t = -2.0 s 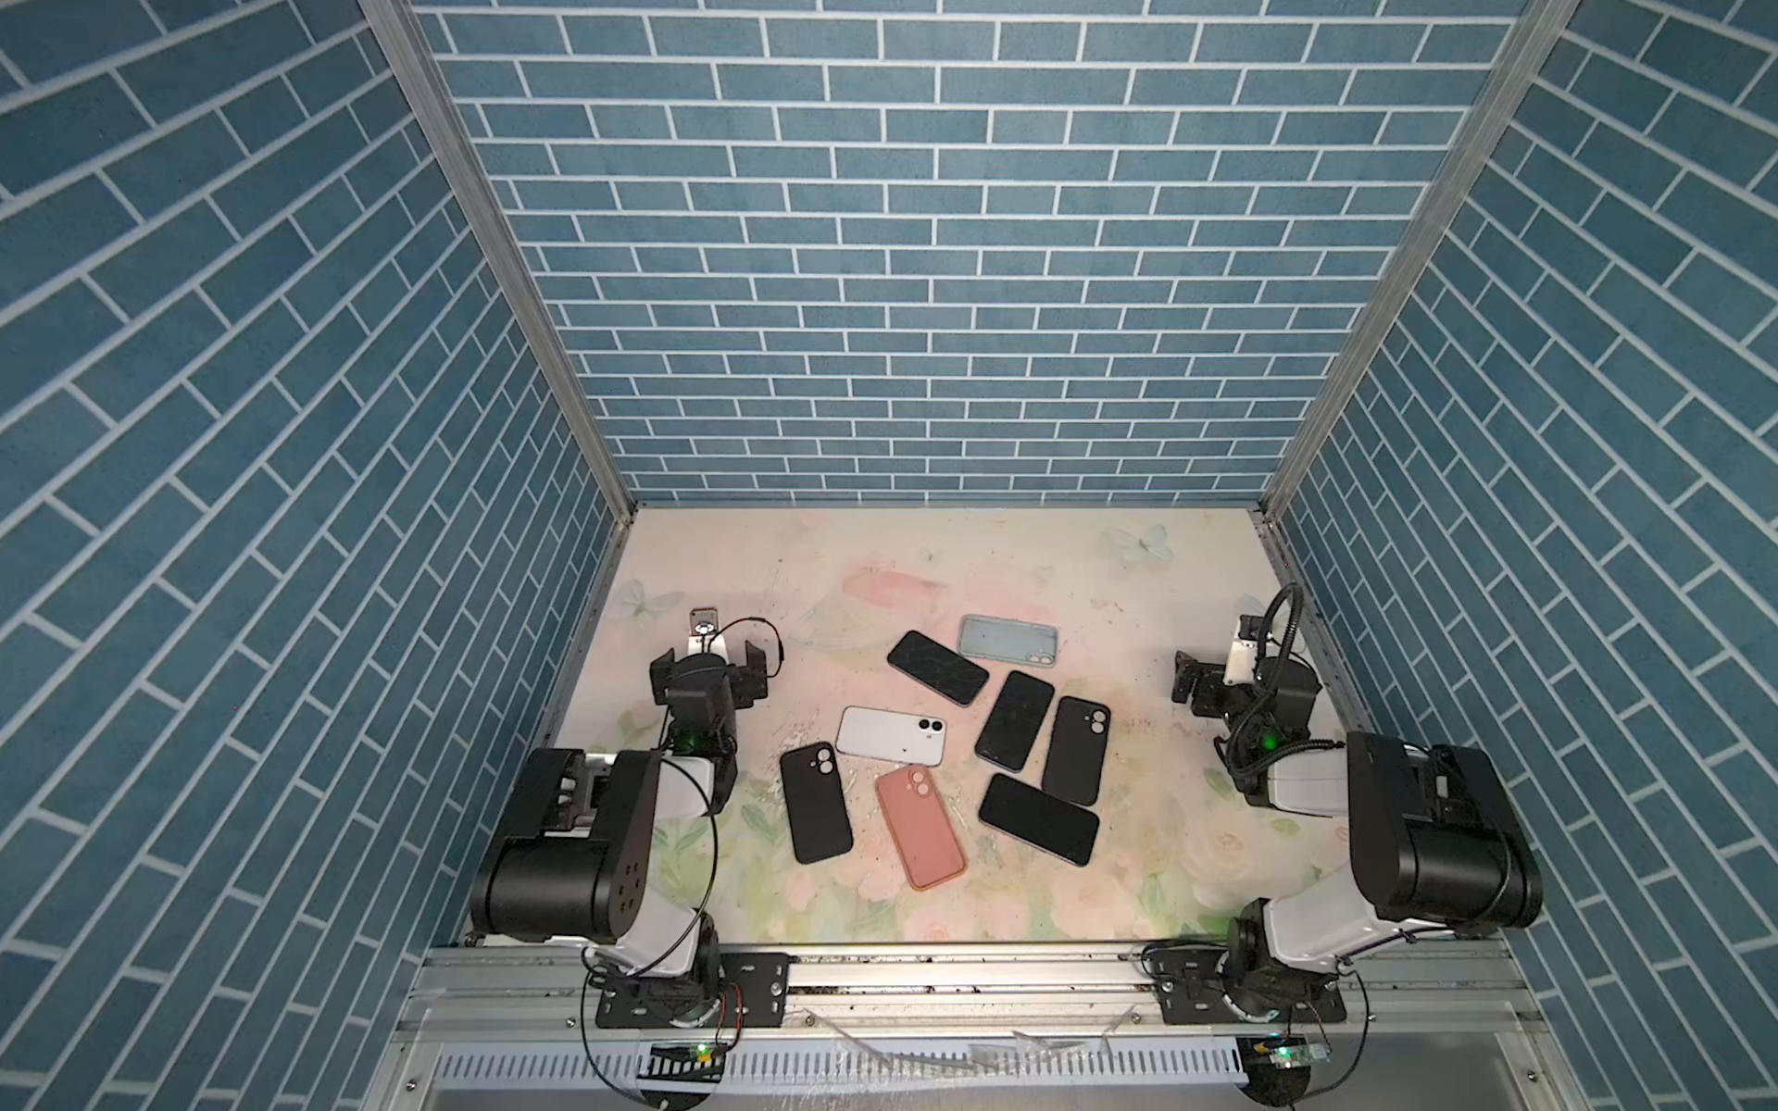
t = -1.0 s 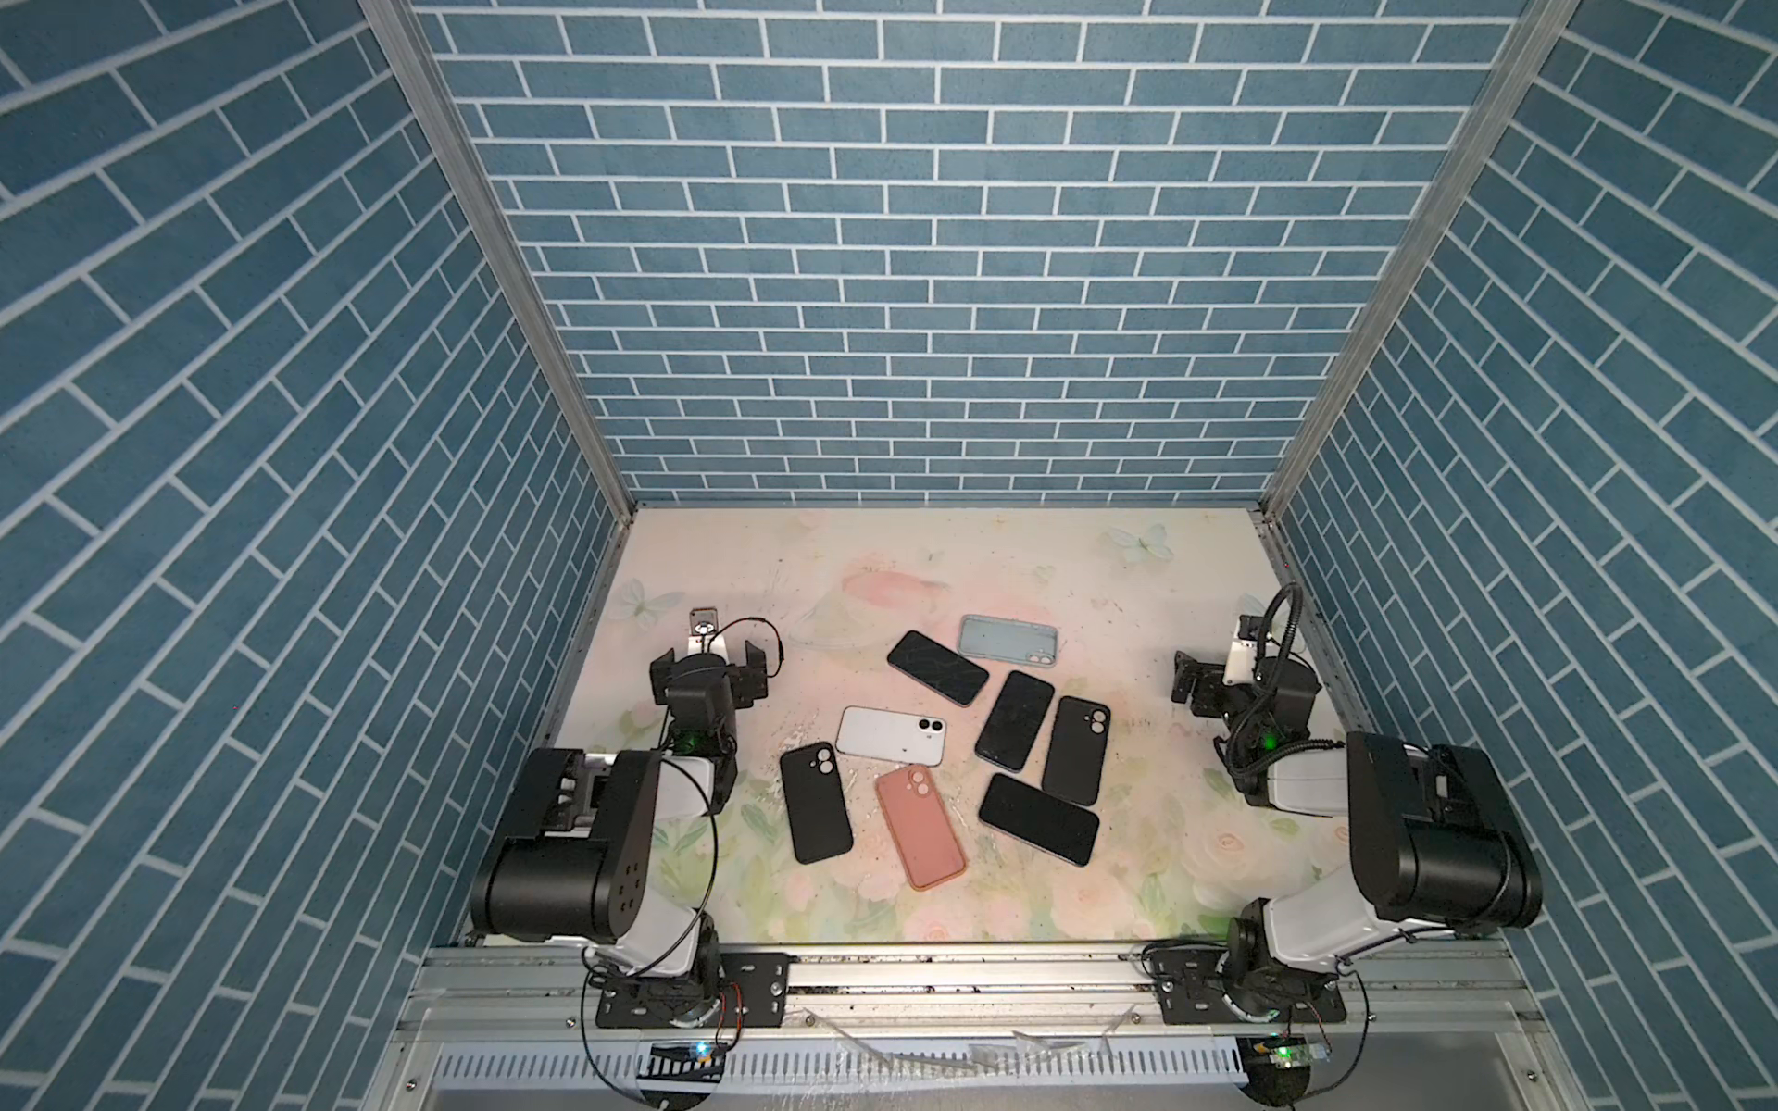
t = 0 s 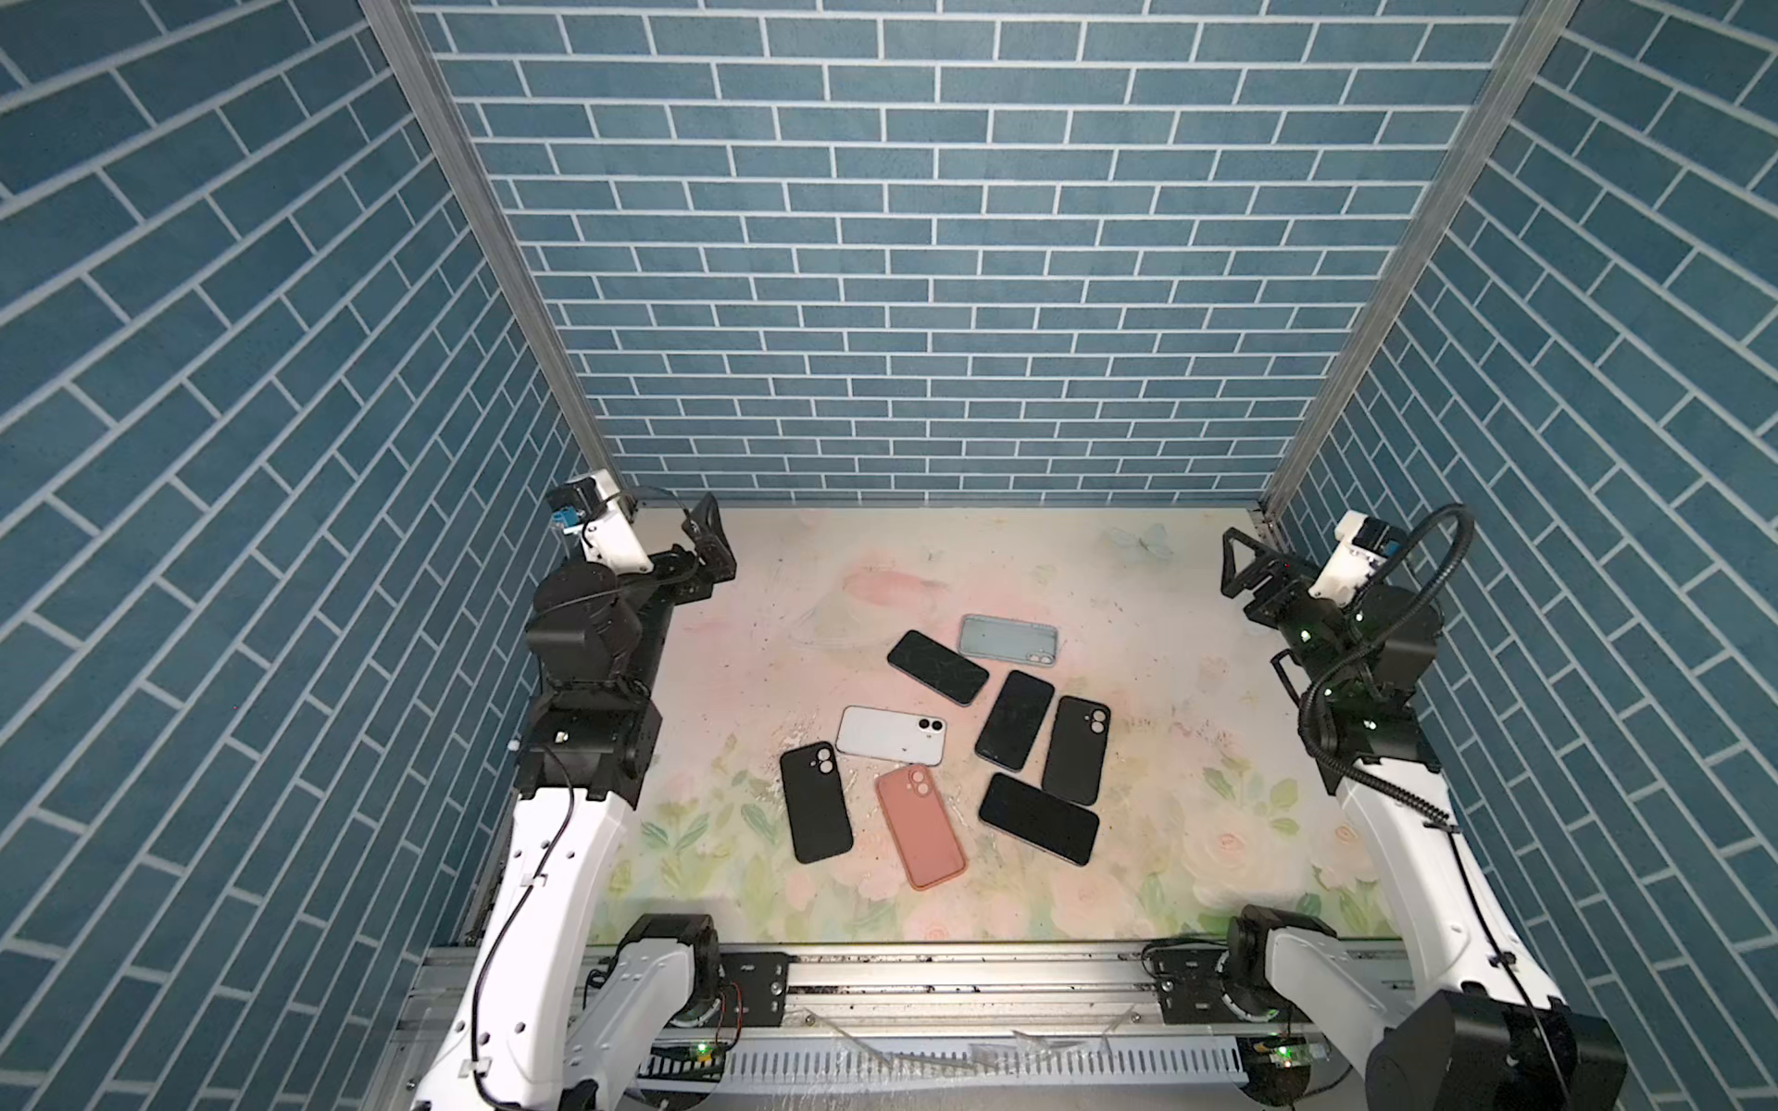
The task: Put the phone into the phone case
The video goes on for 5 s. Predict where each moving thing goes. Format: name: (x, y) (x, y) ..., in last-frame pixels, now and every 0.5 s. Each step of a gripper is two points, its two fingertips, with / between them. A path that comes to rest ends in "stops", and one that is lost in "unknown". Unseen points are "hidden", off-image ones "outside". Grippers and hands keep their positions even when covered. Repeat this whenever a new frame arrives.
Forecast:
robot's left gripper: (632, 518)/(714, 499) (749, 554)/(814, 542) (779, 603)/(845, 601) (796, 614)/(859, 610) (844, 613)/(897, 601) (869, 625)/(919, 610) (884, 632)/(926, 617) (876, 653)/(917, 638) stops
robot's right gripper: (1231, 532)/(1283, 555) (1141, 564)/(1192, 580) (1026, 634)/(1081, 633) (981, 657)/(1036, 657) (947, 662)/(997, 681) (935, 671)/(985, 691) (925, 662)/(972, 682) (922, 657)/(965, 675) (928, 661)/(956, 674) (927, 644)/(941, 651) (937, 654)/(939, 655)

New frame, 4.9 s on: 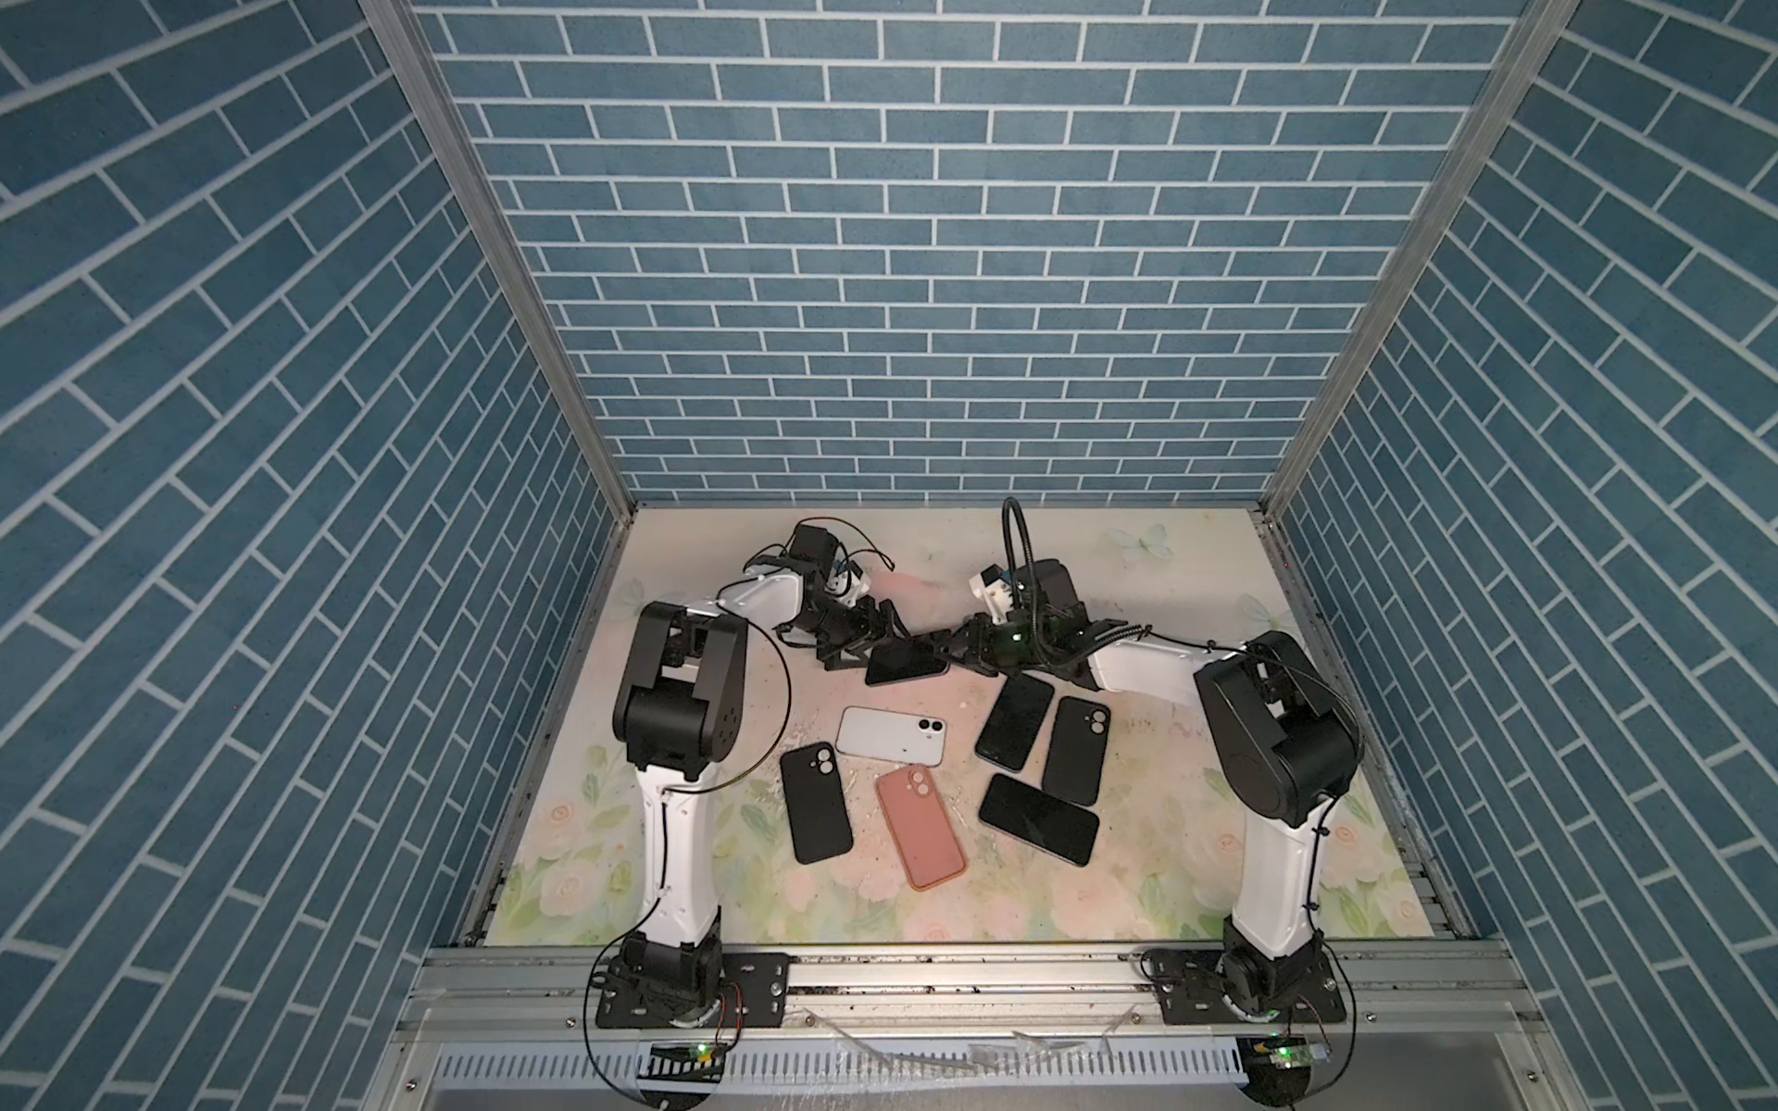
black phone: (911, 655) (976, 648) (1041, 641) (1106, 633) (1108, 640) (1108, 642) (1100, 644) (1086, 633) (1056, 592) (972, 583) (942, 599)
light blue phone case: (1008, 639) (1008, 639) (1008, 639) (1008, 639) (1008, 639) (1002, 639) (947, 623) (922, 619) stops
robot's left gripper: (872, 660)/(911, 641) (867, 633)/(909, 614) (875, 600)/(922, 591) (936, 614)/(979, 621) (934, 620)/(965, 625) (941, 618)/(958, 620) (899, 614)/(903, 614) (871, 613)/(882, 612) (820, 544)/(880, 531) (805, 608)/(849, 576) (841, 627)/(880, 593)
robot's right gripper: (934, 651)/(938, 653) (956, 640)/(958, 641) (1063, 598)/(1066, 600) (1126, 632)/(1129, 634) (1127, 641)/(1130, 643) (1129, 640)/(1132, 642) (1123, 641)/(1126, 643) (1110, 631)/(1113, 633) (1077, 589)/(1080, 590) (996, 574)/(999, 575) (966, 586)/(968, 588)

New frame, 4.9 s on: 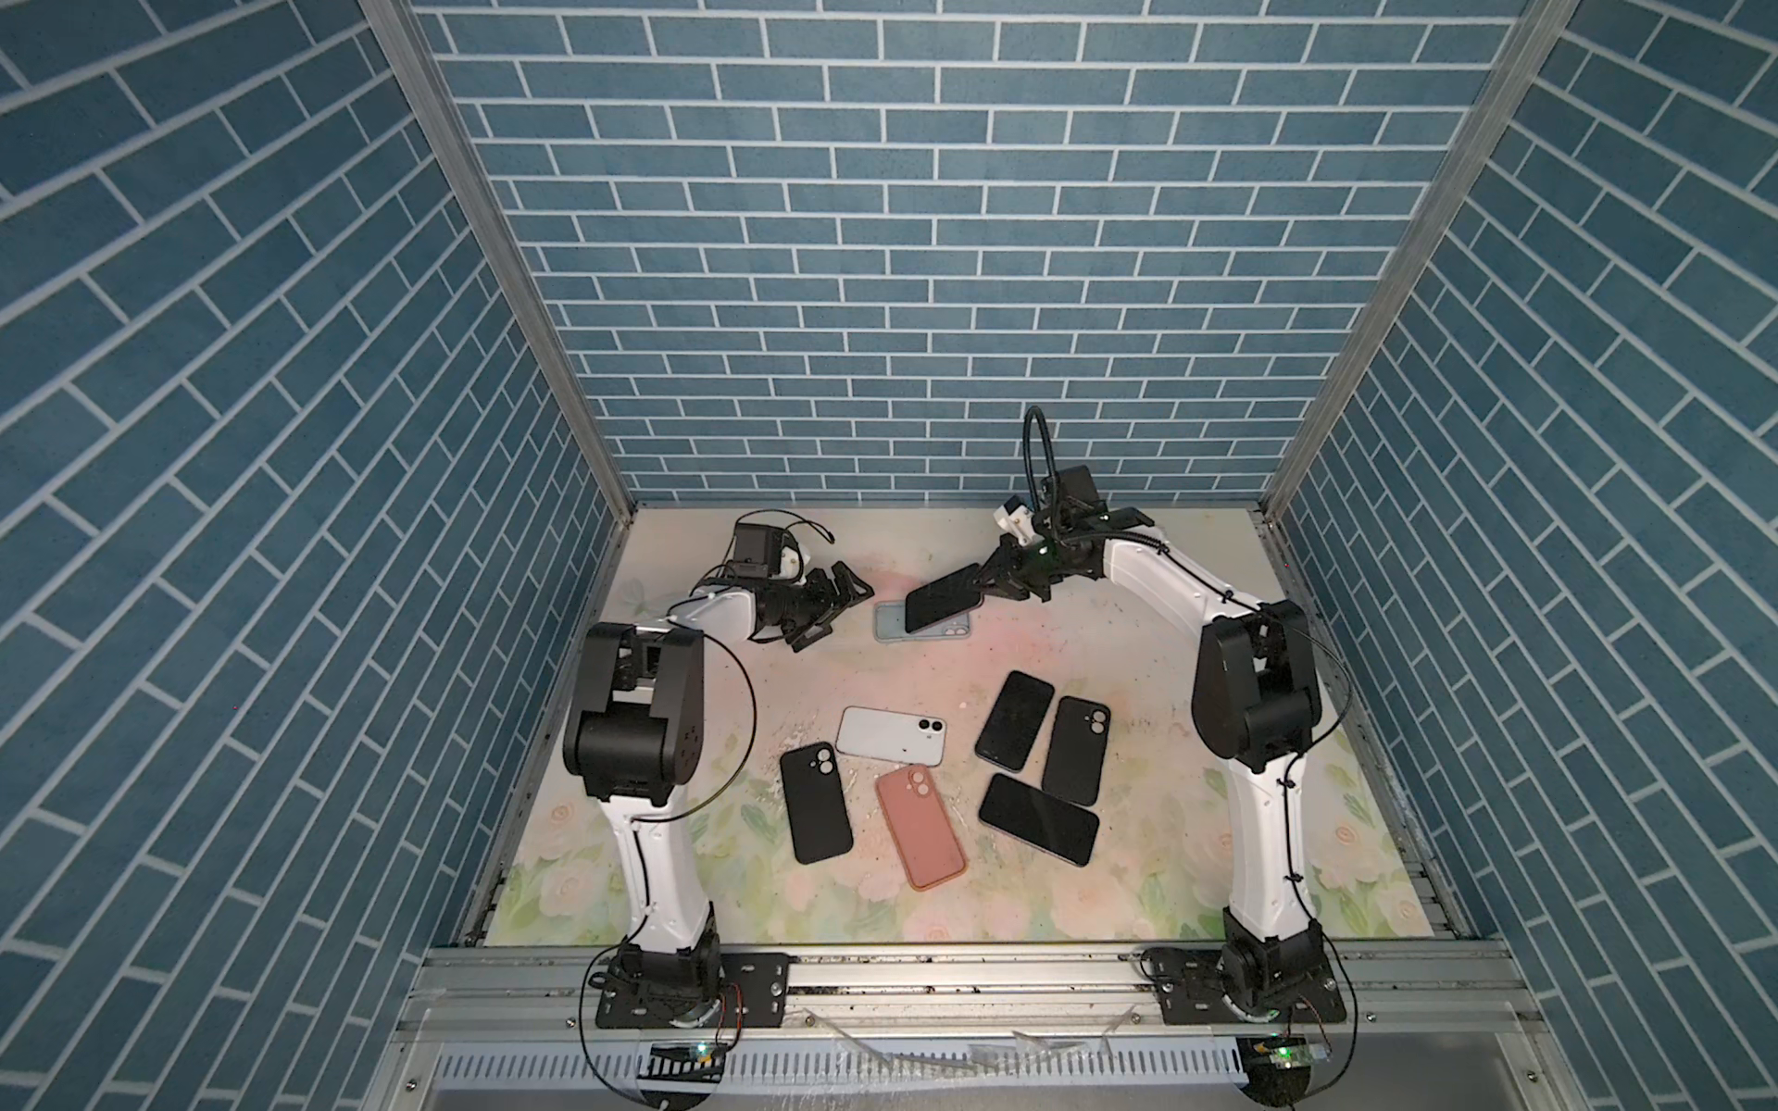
black phone: (944, 597) (933, 605) (927, 611) (925, 619) (925, 624) (925, 625) (925, 628) (933, 632) (949, 637) stops
light blue phone case: (922, 619) (920, 622) (920, 628) (921, 634) (922, 636) (922, 636) (922, 636) (929, 638) (948, 643) stops
robot's left gripper: (834, 625)/(873, 591) (860, 619)/(897, 587) (872, 613)/(908, 581) (877, 613)/(913, 582) (874, 627)/(911, 592) (873, 632)/(912, 597) (873, 641)/(913, 606) (898, 659)/(938, 624) (892, 671)/(934, 635) (874, 656)/(922, 624) (879, 640)/(924, 619)
robot's right gripper: (969, 584)/(971, 586) (957, 595)/(959, 597) (953, 602)/(954, 604) (953, 617)/(955, 618) (956, 625)/(957, 626) (955, 629)/(957, 631) (954, 634)/(957, 636) (952, 638)/(962, 646) (966, 637)/(988, 644) (989, 632)/(1019, 635) (1000, 646)/(1009, 647)

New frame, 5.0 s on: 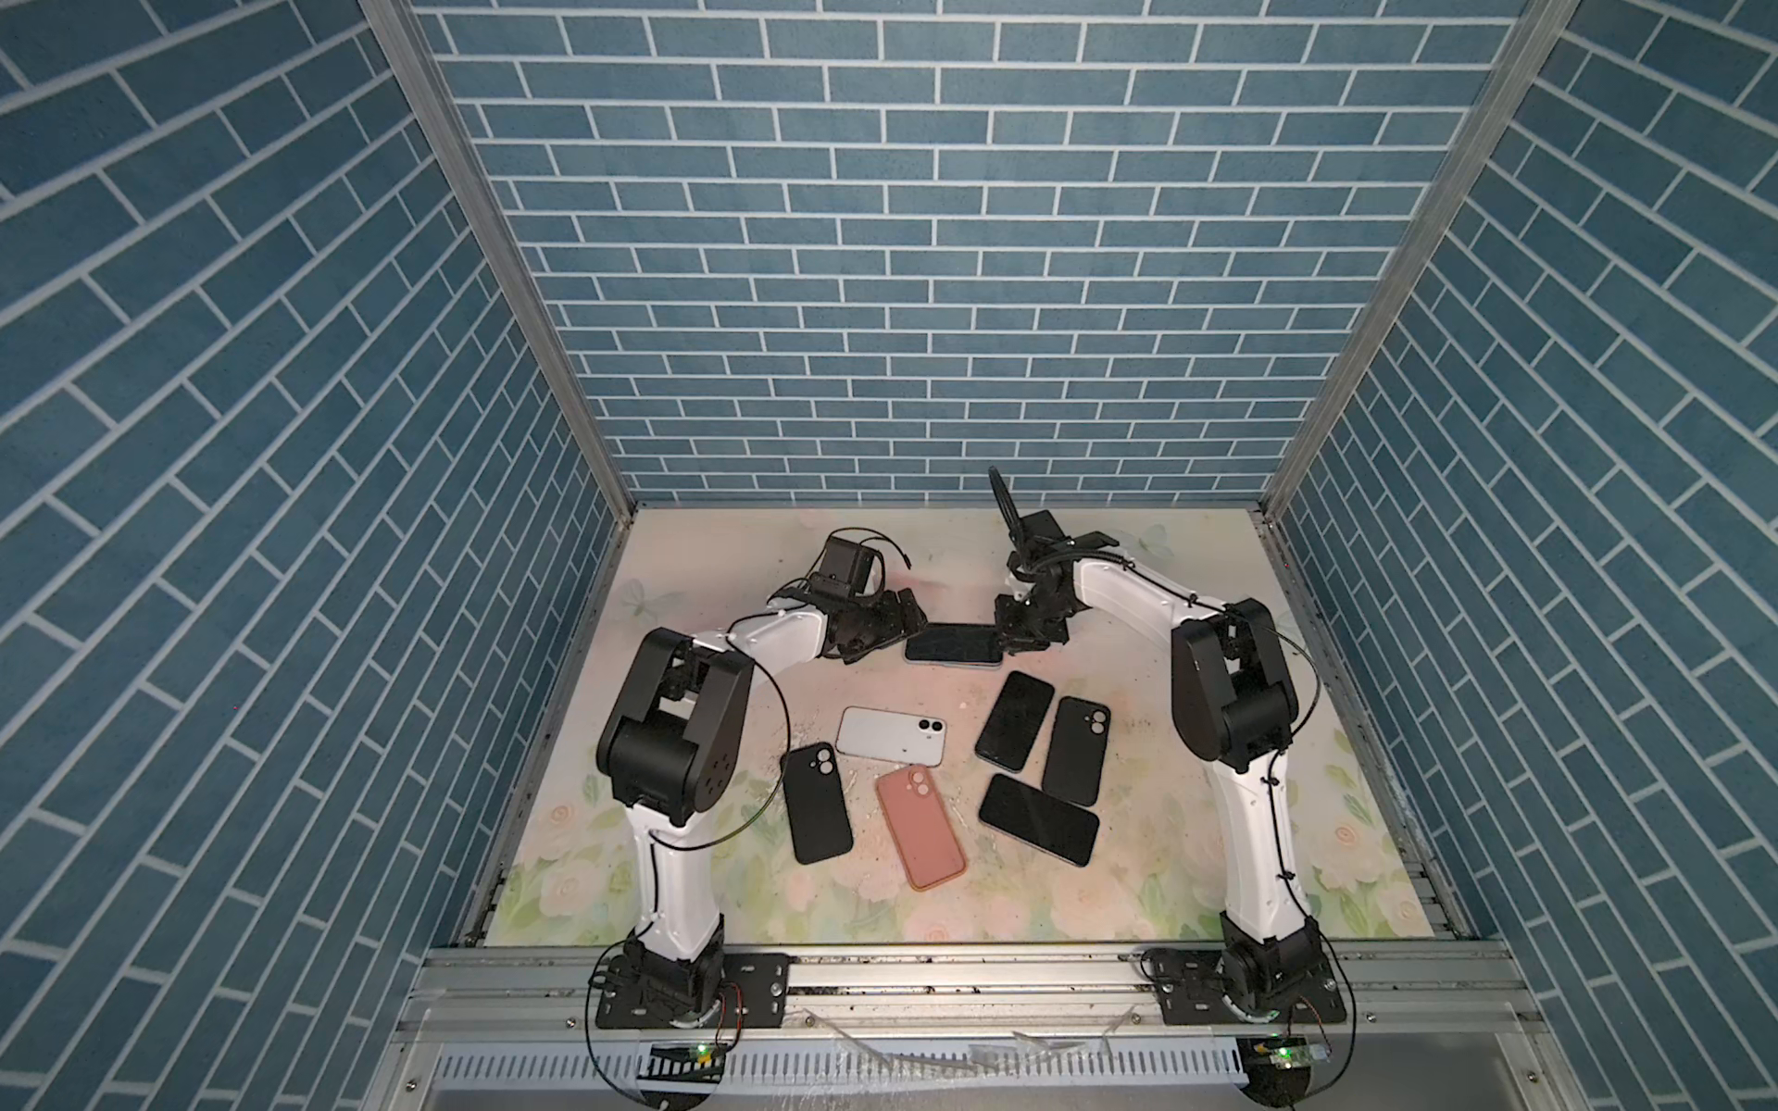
black phone: (953, 642) (953, 642) (953, 642) (953, 642) (957, 642) (962, 642) (967, 642) (971, 634) (977, 617) (986, 577) (982, 599)
light blue phone case: (953, 647) (953, 647) (953, 647) (953, 647) (957, 646) (962, 645) (967, 644) (971, 637) (977, 619) (986, 579) (982, 602)
robot's left gripper: (879, 639)/(924, 619) (891, 641)/(924, 625) (896, 637)/(922, 624) (902, 638)/(928, 625) (906, 639)/(930, 625) (919, 645)/(941, 632) (918, 646)/(939, 632) (917, 645)/(938, 632) (892, 624)/(924, 598) (925, 578)/(942, 560) (909, 606)/(935, 586)
robot's right gripper: (1000, 646)/(1009, 647) (1000, 646)/(1002, 646) (991, 644)/(1001, 646) (976, 645)/(999, 649) (978, 638)/(996, 647) (969, 644)/(982, 654) (985, 645)/(997, 656) (991, 635)/(995, 640) (1001, 616)/(1005, 619) (1011, 574)/(1014, 577) (1003, 597)/(1007, 601)

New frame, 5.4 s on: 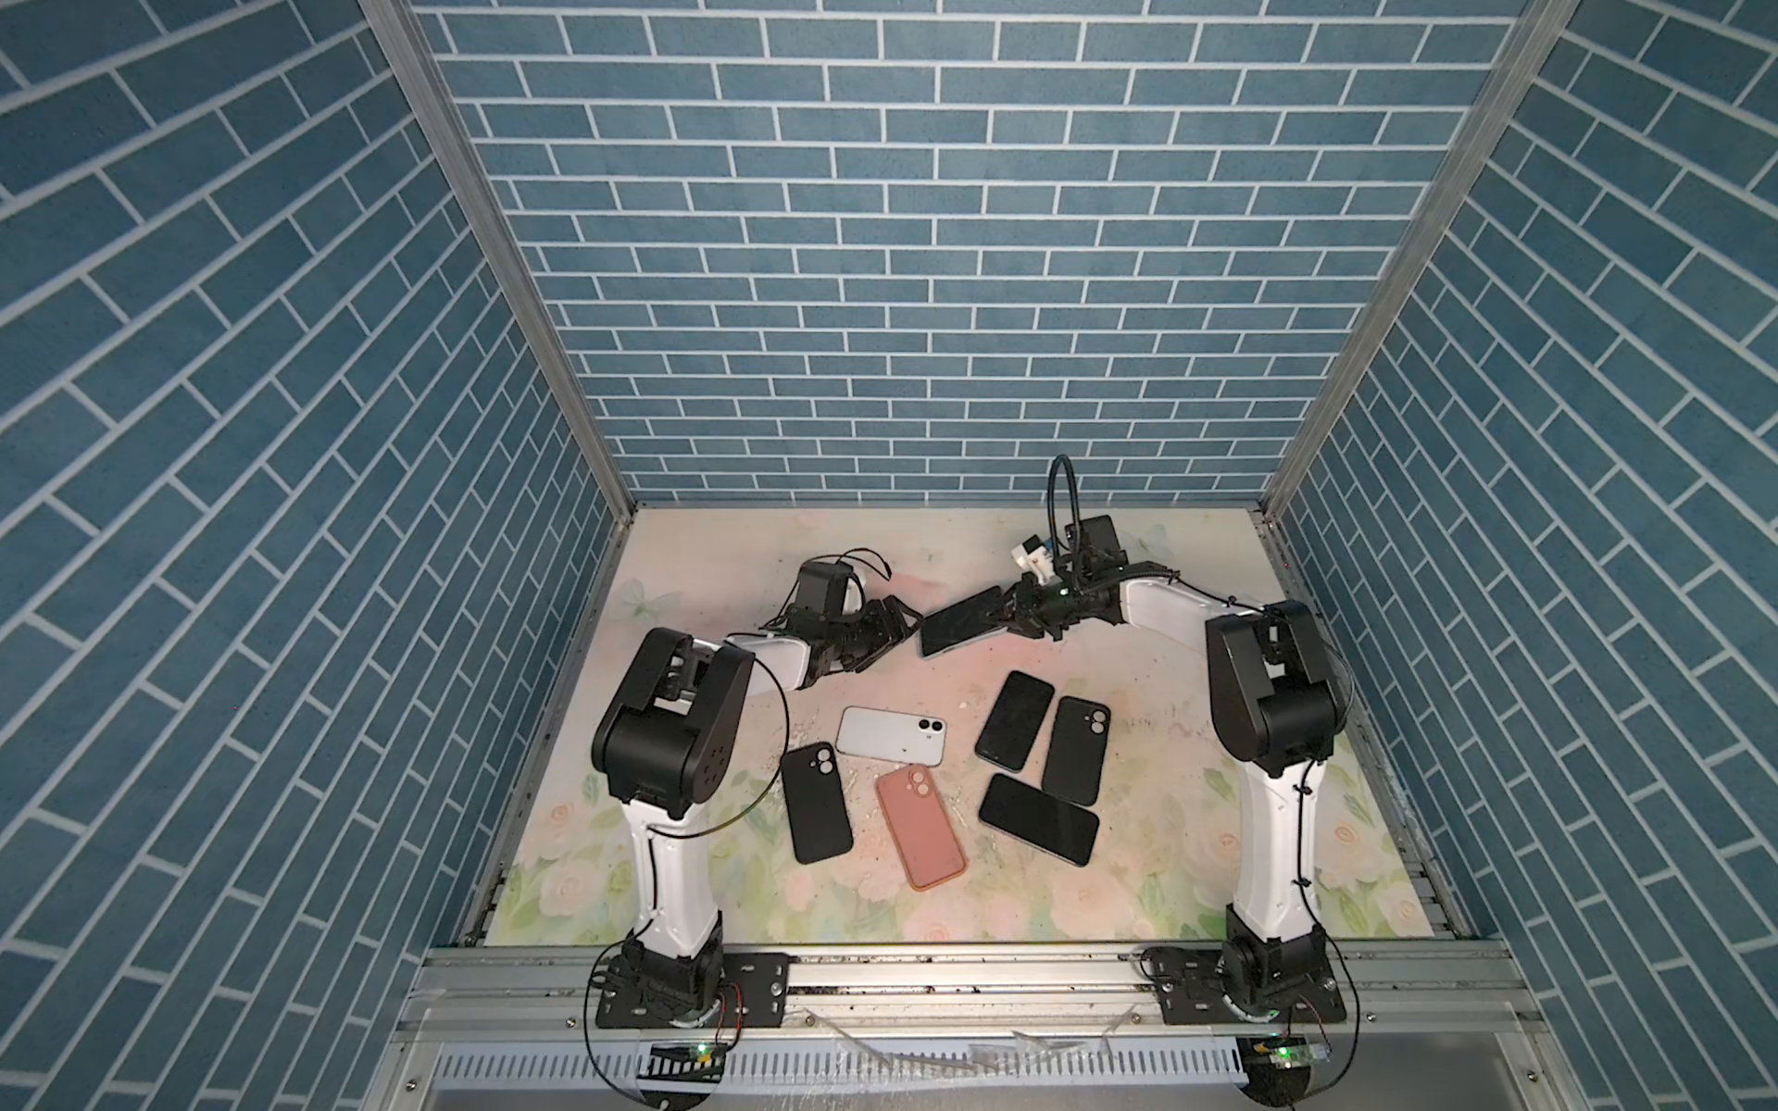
robot's left gripper: (893, 641)/(923, 619) (897, 637)/(925, 617) (903, 635)/(926, 619) (913, 633)/(931, 620) (914, 631)/(931, 618) (915, 631)/(932, 618) (915, 630)/(931, 618) (913, 628)/(929, 615) (915, 627)/(930, 615) (914, 628)/(931, 613) (900, 582)/(925, 561)
robot's right gripper: (980, 617)/(984, 620) (983, 614)/(991, 618) (989, 631)/(1008, 638) (992, 634)/(1010, 639) (989, 627)/(1000, 632) (990, 600)/(997, 604) (985, 598)/(991, 602) (983, 594)/(986, 596) (979, 605)/(986, 609) (979, 617)/(983, 618) (995, 576)/(998, 578)

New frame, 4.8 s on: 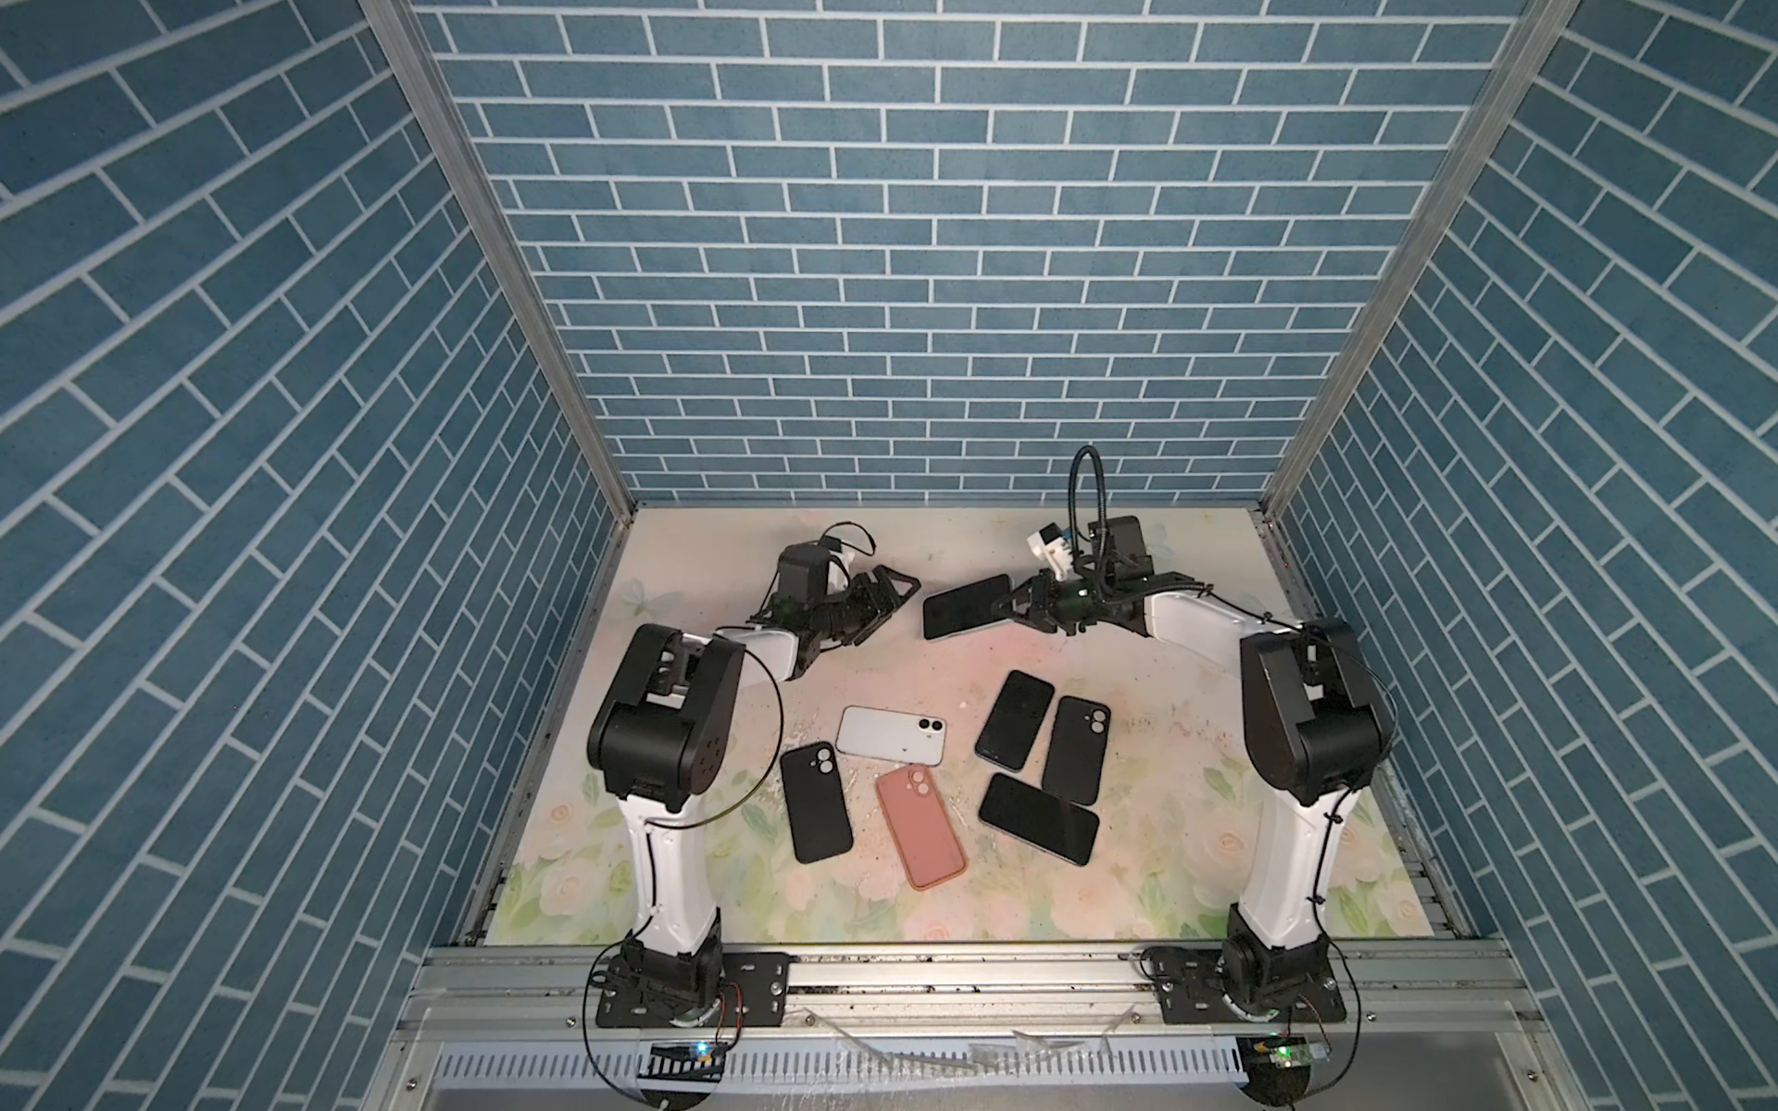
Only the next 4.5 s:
black phone: (970, 605) (964, 564) (961, 546) (974, 544) (975, 547) (936, 572) (866, 618) (846, 638) (840, 651) (835, 664)
light blue phone case: (970, 608) (964, 567) (961, 548) (974, 547) (975, 550) (936, 575) (866, 620) (846, 641) (840, 654) (835, 667)
robot's left gripper: (892, 608)/(919, 583) (937, 575)/(953, 561) (949, 534)/(950, 531) (959, 535)/(960, 533) (960, 539)/(961, 536) (930, 568)/(932, 565) (850, 608)/(854, 604) (831, 638)/(835, 634) (808, 665)/(822, 651) (765, 678)/(807, 645)
robot's right gripper: (992, 606)/(996, 608) (993, 568)/(995, 571) (998, 550)/(999, 555) (1010, 516)/(1010, 522) (1009, 522)/(1009, 524) (1032, 523)/(1043, 529) (1039, 567)/(1052, 573) (1036, 575)/(1049, 581) (1037, 579)/(1049, 584) (1012, 610)/(1031, 610)

